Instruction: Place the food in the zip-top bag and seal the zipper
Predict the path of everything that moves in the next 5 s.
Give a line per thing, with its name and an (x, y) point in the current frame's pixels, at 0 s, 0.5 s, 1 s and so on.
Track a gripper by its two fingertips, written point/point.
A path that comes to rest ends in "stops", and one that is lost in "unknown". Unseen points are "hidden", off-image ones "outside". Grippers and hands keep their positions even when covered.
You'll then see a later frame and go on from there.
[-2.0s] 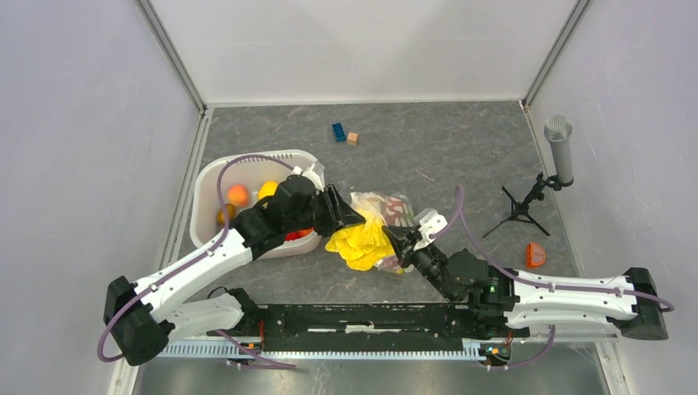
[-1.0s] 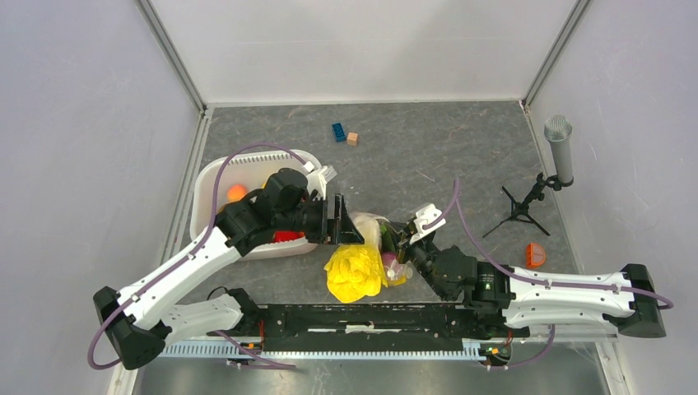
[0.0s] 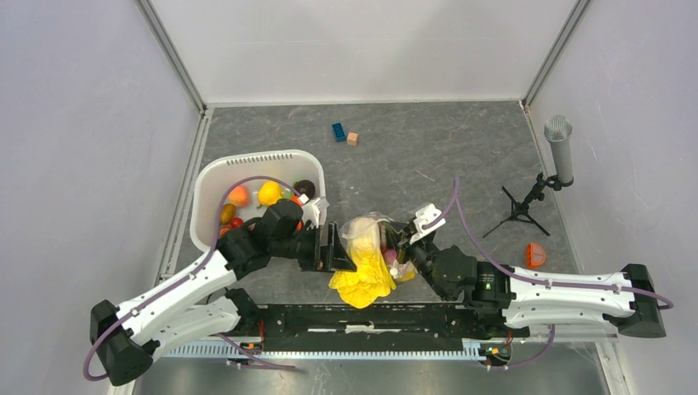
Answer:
clear polka-dot zip-top bag: (378, 248) (381, 244) (381, 244) (380, 242) (374, 222) (381, 208) (390, 197) (392, 199) (399, 206) (397, 214) (391, 223)
yellow napa cabbage: (362, 267) (366, 267) (368, 267) (367, 263) (364, 237) (369, 220) (375, 208) (382, 207) (386, 208) (386, 213) (385, 219)
yellow banana: (406, 274) (410, 271) hidden hidden hidden hidden hidden hidden (414, 251) (409, 256) (400, 263)
green vegetable: (388, 232) hidden hidden hidden hidden (414, 194) (427, 189) (422, 188) hidden hidden hidden
robot's left gripper: (336, 269)/(355, 268) (346, 260)/(362, 254) (351, 267)/(361, 264) (359, 256)/(359, 256) (355, 227)/(355, 227) (364, 214)/(364, 214) (368, 208)/(368, 208) (379, 200)/(379, 200) (386, 212)/(386, 212) (366, 207)/(386, 211) (341, 200)/(364, 214)
robot's right gripper: (387, 221)/(387, 221) (387, 221)/(387, 221) (387, 221)/(387, 221) (386, 222)/(386, 222) (377, 229)/(377, 229) (373, 224)/(373, 224) (365, 223)/(365, 223) (375, 210)/(375, 210) (374, 216)/(374, 216) (383, 209)/(383, 209) (393, 214)/(393, 214)

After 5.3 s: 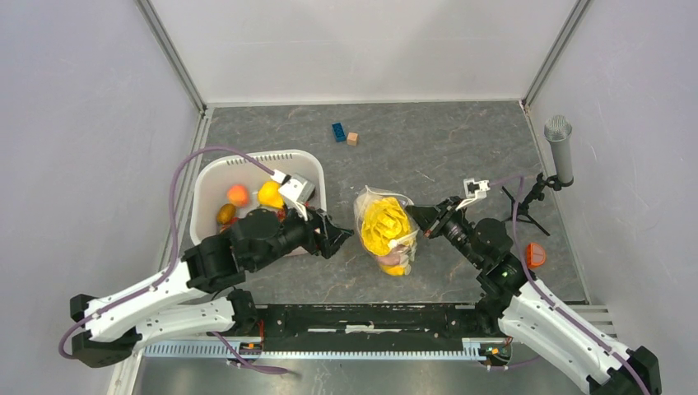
clear polka-dot zip-top bag: (387, 229) (387, 229) (387, 229) (386, 228) (382, 224) (379, 225) (378, 235) (380, 245) (385, 243) (391, 239) (392, 239)
yellow napa cabbage: (384, 224) (385, 224) (386, 224) (384, 224) (386, 212) (383, 209) (381, 221) (382, 233) (388, 234) (395, 234) (398, 234)
orange-pink peach: hidden hidden hidden hidden (360, 240) (359, 241) (360, 253) (364, 264) (371, 261) stops
purple onion: (393, 255) (393, 255) (393, 255) (393, 256) (386, 254) (383, 254) (387, 263) (392, 272) (398, 267) (402, 263) (402, 263)
yellow banana: (395, 268) (395, 268) (395, 268) (396, 268) (377, 266) (374, 268) (379, 278) (384, 286) (393, 278) (400, 271) (400, 271)
robot's left gripper: (333, 217)/(353, 229) (347, 233)/(360, 237) (351, 235)/(364, 236) (363, 232)/(363, 232) (367, 210)/(367, 210) (370, 228)/(370, 228) (366, 234)/(366, 234) (352, 214)/(364, 225) (377, 223)/(385, 231) (390, 235)/(398, 243) (397, 243)/(402, 248)

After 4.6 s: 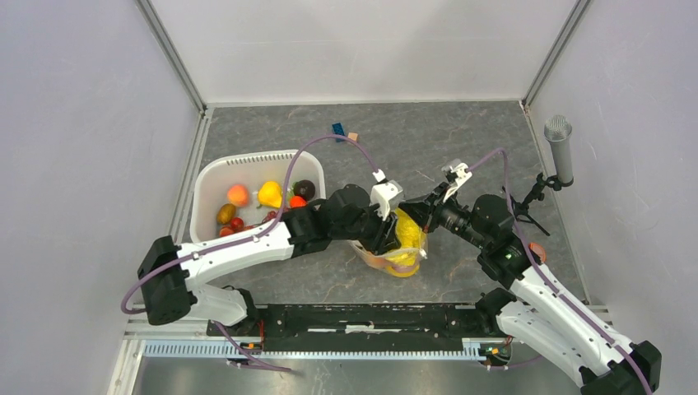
robot's left gripper: (393, 237)/(400, 245) (396, 241)/(401, 247) (396, 230)/(400, 234) (395, 229)/(400, 233) (393, 229)/(398, 233) (391, 229)/(396, 234) (391, 229)/(396, 233) (391, 235)/(396, 240) (378, 225)/(391, 242) (369, 220)/(383, 238) (394, 215)/(402, 225)
robot's right gripper: (401, 202)/(401, 202) (403, 200)/(404, 200) (418, 202)/(434, 192) (424, 229)/(433, 221) (420, 237)/(429, 226) (414, 244)/(420, 235) (417, 237)/(417, 237) (418, 237)/(418, 237) (420, 234)/(420, 234) stops

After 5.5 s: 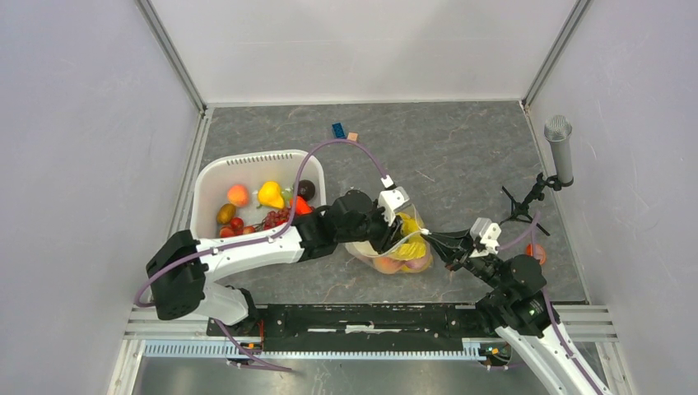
robot's left gripper: (404, 235)/(408, 242) (402, 232)/(410, 244) (388, 229)/(398, 246) (382, 217)/(396, 242) (416, 213)/(419, 244) (431, 222)/(429, 241) (430, 230)/(430, 231) (426, 227)/(426, 228) (407, 224)/(407, 233) (398, 219)/(402, 250) (400, 229)/(405, 257)
robot's right gripper: (422, 231)/(422, 231) (425, 228)/(425, 228) (426, 226)/(426, 226) (425, 226)/(425, 226) (425, 227)/(425, 227) (424, 228)/(424, 228) (424, 228)/(424, 228) (426, 226)/(426, 226) (434, 219)/(434, 219) stops

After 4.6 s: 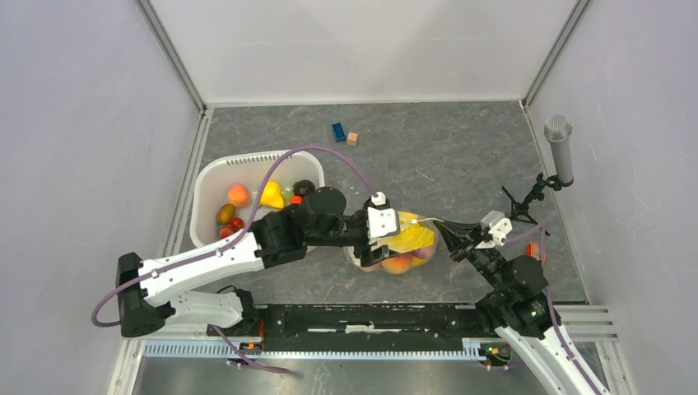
yellow napa cabbage: (394, 237) (395, 237) (395, 237) (396, 240) (396, 244) (396, 244) (393, 247) stops
robot's left gripper: (397, 224)/(401, 254) (400, 227)/(405, 255) (396, 221)/(403, 251) (402, 230)/(407, 259) (409, 242)/(411, 268) (401, 221)/(407, 254) (417, 220)/(421, 238) (414, 223)/(414, 226) (399, 229)/(400, 231) (381, 233)/(381, 235) (386, 237)/(386, 239)
robot's right gripper: (434, 219)/(434, 219) (433, 220)/(433, 220) (433, 220)/(433, 220) (433, 221)/(433, 221) (433, 222)/(433, 222) (434, 220)/(434, 220) (433, 221)/(433, 221) (433, 221)/(433, 221) (437, 219)/(437, 219) (436, 221)/(449, 212) (408, 237)/(415, 215)

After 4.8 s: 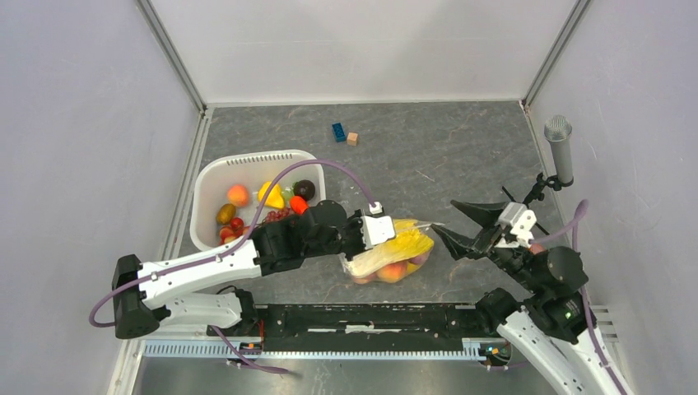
clear polka-dot zip-top bag: (388, 250) (388, 251) (388, 251) (389, 251) (390, 249) (396, 241) (402, 224) (387, 228) (373, 247) (373, 256) (374, 256)
yellow napa cabbage: (389, 250) (389, 252) (389, 252) (390, 251) (390, 246) (396, 236) (403, 219) (385, 231) (372, 256) (373, 266) (373, 266)
orange-pink peach: (392, 271) (393, 271) (394, 272) (393, 272) (393, 269) (397, 261) (399, 243) hidden hidden hidden hidden
yellow banana: (409, 267) (410, 268) (410, 268) (410, 269) (410, 269) (416, 266) (419, 258) (415, 228) hidden (417, 236) (417, 236)
green vegetable: hidden hidden hidden hidden hidden hidden hidden (386, 199) (387, 210) (388, 220) (389, 220)
robot's left gripper: (381, 235)/(382, 237) (388, 239)/(388, 241) (388, 240)/(388, 241) (388, 241)/(389, 243) (376, 236)/(377, 238) (351, 233)/(352, 235) (329, 213)/(348, 245) (315, 205)/(340, 232) (305, 199)/(332, 225) (306, 202)/(335, 225) (282, 184)/(313, 195)
robot's right gripper: (432, 222)/(449, 200) (402, 242)/(405, 225) (397, 241)/(398, 231) (397, 239)/(397, 236) (404, 231)/(404, 231) (410, 224)/(410, 224) (416, 208)/(416, 208) (401, 197)/(401, 196) (397, 234)/(406, 215) (391, 236)/(404, 222) (410, 204)/(439, 193)

